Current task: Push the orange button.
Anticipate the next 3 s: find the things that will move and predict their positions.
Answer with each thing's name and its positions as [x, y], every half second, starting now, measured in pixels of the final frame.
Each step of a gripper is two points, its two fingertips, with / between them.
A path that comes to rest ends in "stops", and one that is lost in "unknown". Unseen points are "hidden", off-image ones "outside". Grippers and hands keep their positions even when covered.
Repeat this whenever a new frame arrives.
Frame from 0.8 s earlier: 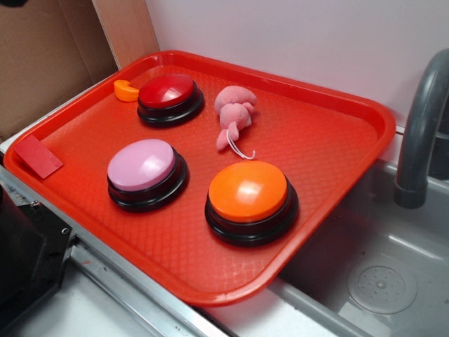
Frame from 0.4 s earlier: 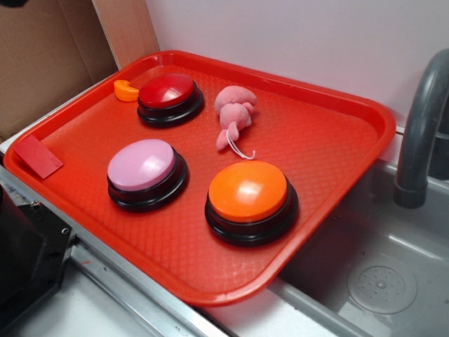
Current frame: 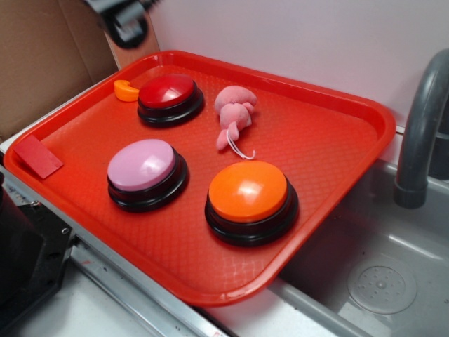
robot's right gripper: [112, 4]/[135, 36] [203, 51]/[207, 99] [245, 164]/[248, 209] [284, 170]/[287, 218] [252, 102]/[257, 147] [219, 62]/[235, 103] [204, 62]/[219, 99]

